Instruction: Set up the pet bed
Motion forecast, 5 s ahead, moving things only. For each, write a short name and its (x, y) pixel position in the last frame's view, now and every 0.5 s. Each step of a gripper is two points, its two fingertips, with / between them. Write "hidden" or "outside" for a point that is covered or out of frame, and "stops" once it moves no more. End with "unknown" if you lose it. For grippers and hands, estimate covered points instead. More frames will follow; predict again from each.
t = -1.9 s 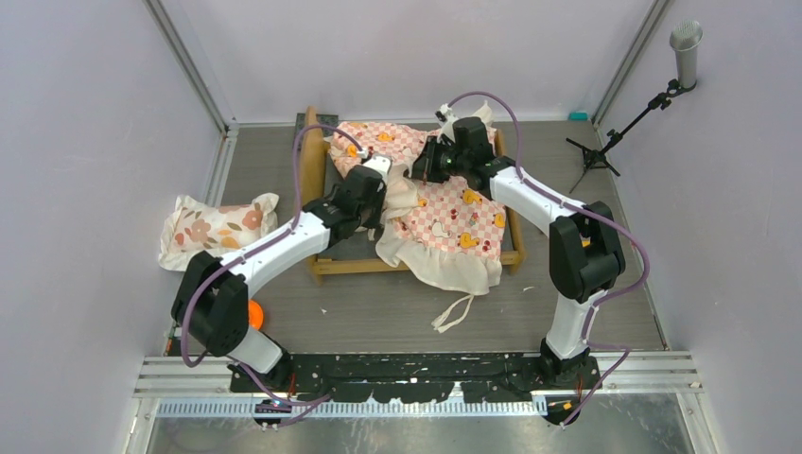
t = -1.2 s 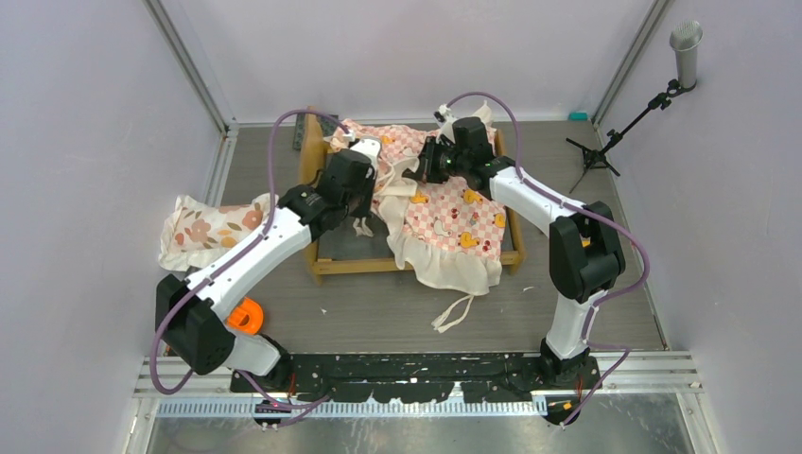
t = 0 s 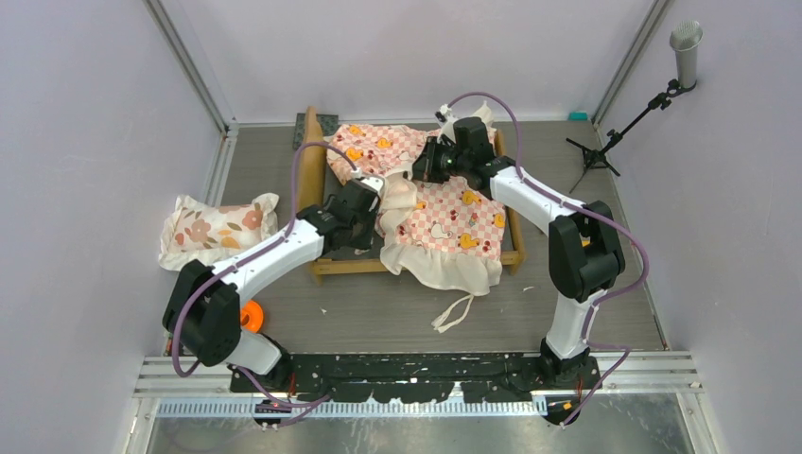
robot's left gripper: (364, 239)/(368, 241) (359, 226)/(360, 226) (347, 221)/(348, 222) (338, 224)/(339, 224) (335, 253)/(340, 254) (312, 270)/(339, 275) (295, 258)/(320, 262) stops
robot's right gripper: (407, 175)/(407, 175) (404, 176)/(404, 176) (401, 181)/(405, 181) (400, 184)/(408, 183) (396, 224)/(406, 225) (395, 232)/(406, 231) (355, 274)/(366, 269) (343, 273)/(354, 268) (330, 258)/(337, 254) stops

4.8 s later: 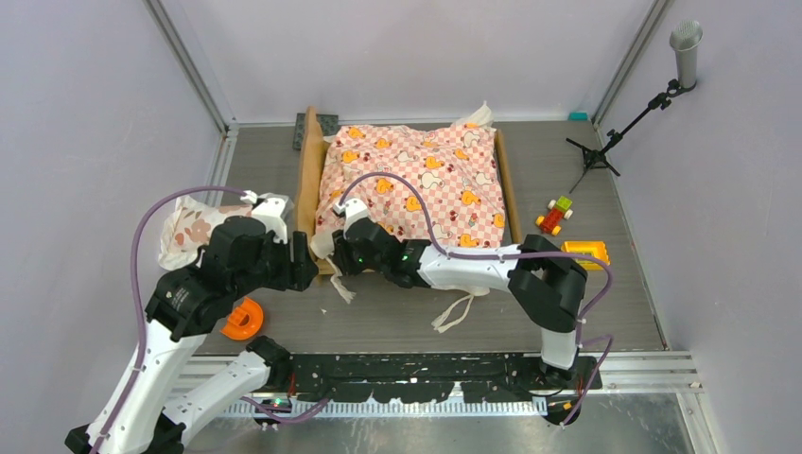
robot's right gripper: (334, 260)/(341, 256) (336, 257)/(336, 256) (332, 245)/(333, 244) (326, 225)/(327, 224) (336, 228)/(339, 225) (339, 245)/(348, 240) (335, 252)/(347, 246) (333, 256)/(345, 251) (331, 258)/(343, 253) (334, 258)/(343, 255) (332, 243)/(332, 242)

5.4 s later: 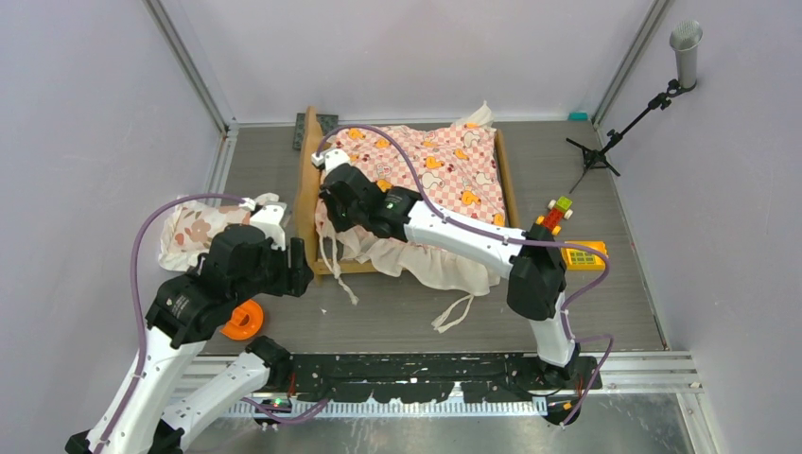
robot's left gripper: (288, 268)/(313, 272) (288, 268)/(313, 272) (289, 267)/(314, 272) (289, 267)/(314, 272) (289, 267)/(314, 272) (289, 267)/(314, 272) (289, 267)/(314, 272) (289, 268)/(314, 272) (281, 248)/(314, 251) (280, 233)/(310, 231) (300, 231)/(303, 231)
robot's right gripper: (331, 217)/(331, 216) (331, 206)/(331, 205) (329, 198)/(330, 198) (323, 207)/(323, 207) (325, 221)/(326, 221) (323, 220)/(323, 220) (325, 225)/(325, 225) (331, 228)/(331, 228) stops

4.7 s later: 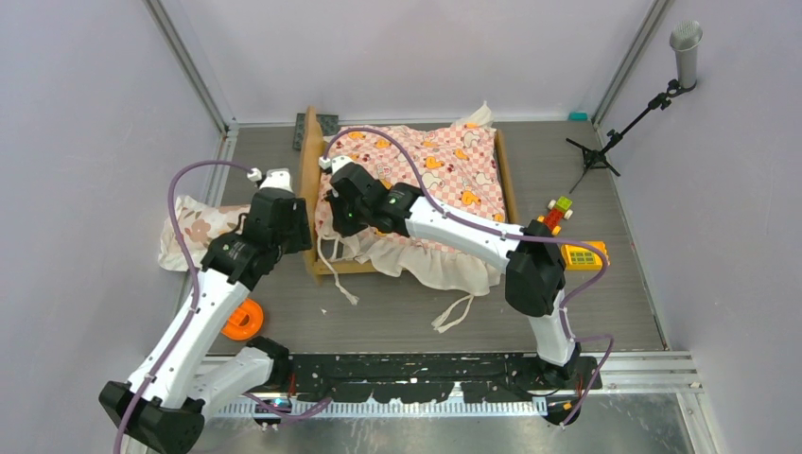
robot's left gripper: (285, 235)/(306, 233) (300, 230)/(304, 230) stops
robot's right gripper: (336, 228)/(336, 228) (334, 217)/(334, 217) (335, 210)/(335, 210) (326, 211)/(326, 211) (331, 216)/(332, 215) (328, 217)/(329, 216) (327, 222)/(327, 222) (334, 225)/(335, 225) (341, 224)/(342, 223) (344, 233)/(364, 223) (367, 253)/(380, 248)

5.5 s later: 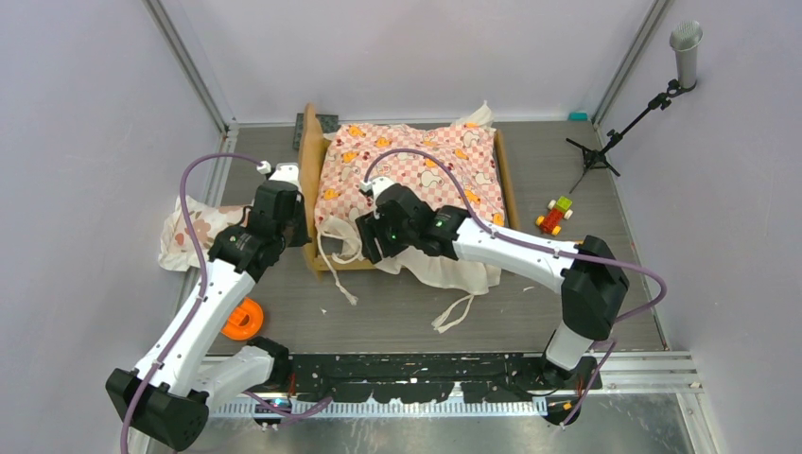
robot's right gripper: (364, 254)/(384, 242) (361, 263)/(374, 248) (384, 241)/(384, 240) (402, 205)/(402, 205) (413, 188)/(413, 188) (415, 201)/(430, 195) (378, 219)/(391, 207) (364, 243)/(371, 228) (361, 245)/(367, 230) (362, 242)/(364, 236) (353, 233)/(353, 233)

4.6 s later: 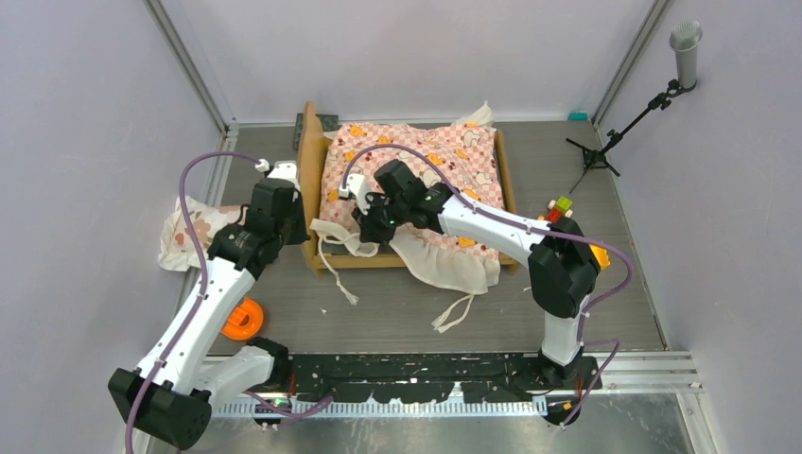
robot's right gripper: (362, 239)/(362, 238) (348, 227)/(348, 227) (329, 218)/(329, 218) (330, 217)/(330, 217) (333, 211)/(333, 211) (331, 213)/(331, 213) (331, 218)/(331, 218) (334, 219)/(334, 219) (332, 229)/(332, 229) (336, 230)/(336, 230) (338, 225)/(338, 225)

